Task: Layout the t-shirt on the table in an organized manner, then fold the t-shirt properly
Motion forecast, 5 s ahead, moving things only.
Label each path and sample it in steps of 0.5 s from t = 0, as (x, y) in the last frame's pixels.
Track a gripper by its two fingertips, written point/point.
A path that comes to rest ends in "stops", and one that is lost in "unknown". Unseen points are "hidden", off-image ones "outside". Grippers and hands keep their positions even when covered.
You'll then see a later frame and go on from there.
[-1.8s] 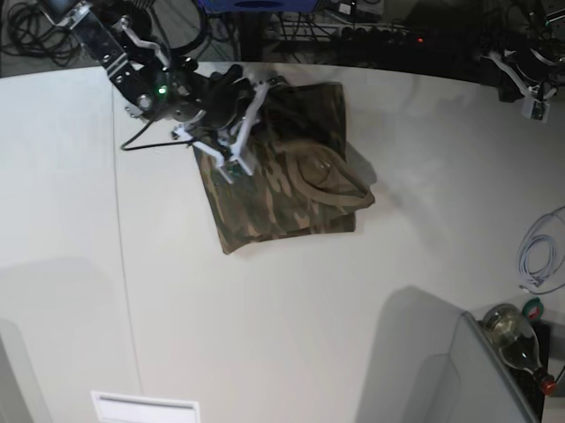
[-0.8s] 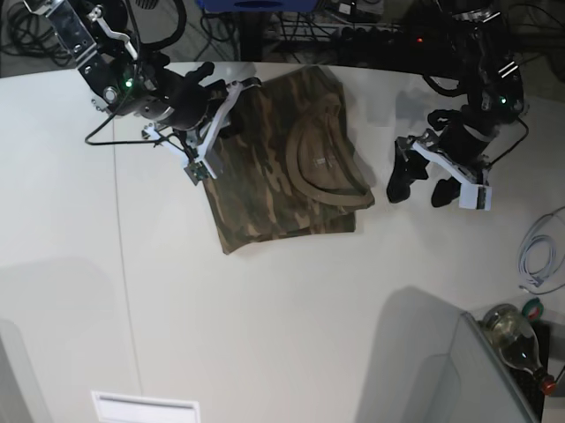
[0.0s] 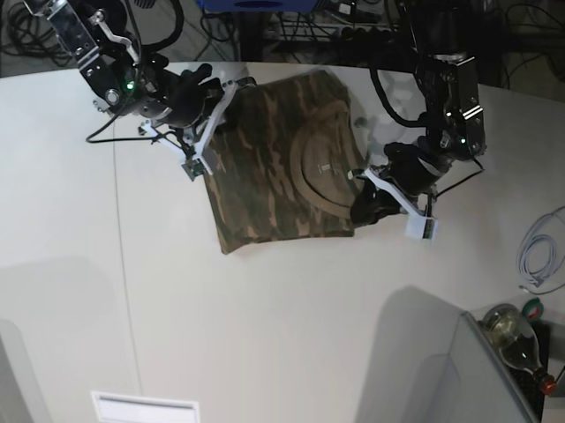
camouflage t-shirt: (280, 163) (279, 173) (276, 175) (278, 174) stops
robot's left gripper: (357, 221)/(355, 220) (334, 253)/(331, 253) (332, 247)/(329, 246) (358, 253)/(336, 254) (514, 166)/(492, 172) (529, 131)/(529, 131) (516, 128)/(516, 128) (518, 125)/(517, 125) (519, 128)/(519, 128) (511, 137)/(511, 137) (401, 197)/(401, 197)
robot's right gripper: (233, 132)/(229, 134) (234, 133)/(230, 134) (235, 133)/(231, 135) (257, 130)/(252, 132) (350, 119)/(339, 130) (355, 112)/(338, 134) (366, 115)/(335, 155) (349, 130)/(346, 134) (353, 127)/(351, 130) (355, 117)/(345, 131) (295, 186)/(269, 207)

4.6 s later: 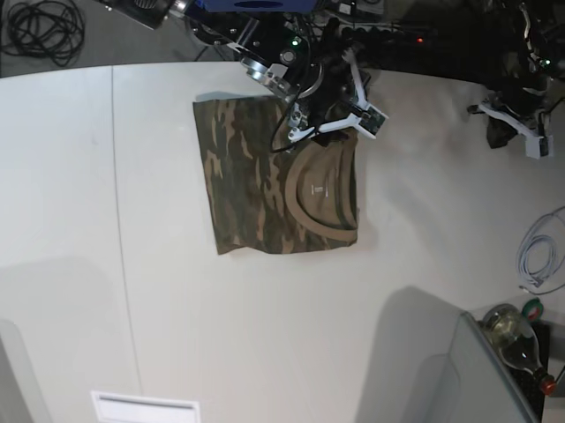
camouflage t-shirt: (280, 172) (280, 172) (280, 172) (277, 172) (276, 173) (274, 173) (269, 175) (263, 178) (262, 179) (263, 178) (271, 171)
robot's left gripper: (496, 144)/(496, 144) (352, 208)/(352, 208) (314, 167)/(314, 167) (318, 156)/(318, 156) (317, 157)/(317, 157) (317, 157)/(317, 157) (316, 155)/(316, 155) (319, 187)/(319, 187) (359, 183)/(321, 179) (327, 185)/(295, 181) (307, 185)/(303, 182)
robot's right gripper: (366, 112)/(350, 135) (251, 211)/(247, 215) (251, 243)/(249, 244) (215, 247)/(213, 248) (204, 253)/(203, 254) (223, 256)/(221, 257) (207, 247)/(206, 248) (212, 261)/(210, 262) (195, 234)/(193, 234) (187, 214)/(185, 214) (106, 184)/(104, 184)

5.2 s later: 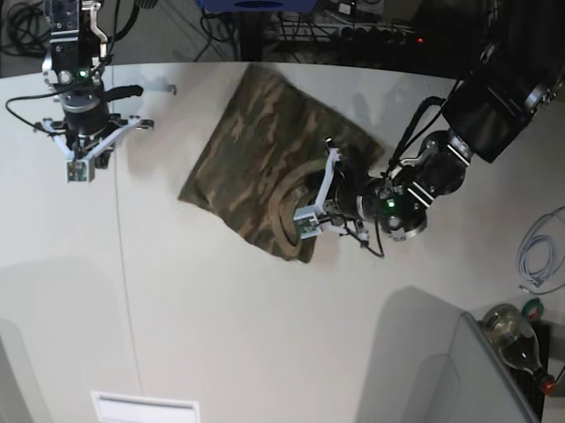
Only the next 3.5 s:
camouflage t-shirt: (278, 164) (263, 159) (253, 149) stops
robot's left gripper: (317, 189)/(315, 183) (274, 204)/(274, 198) (261, 193)/(262, 187) (255, 220)/(259, 182) (263, 261)/(263, 224) (369, 103)/(368, 103) outside (356, 15)/(356, 15)
robot's right gripper: (101, 171)/(99, 171) (92, 148)/(91, 148) (95, 136)/(94, 136) (95, 136)/(94, 135) (84, 140)/(82, 140) (89, 35)/(87, 35) outside (125, 19)/(124, 19)

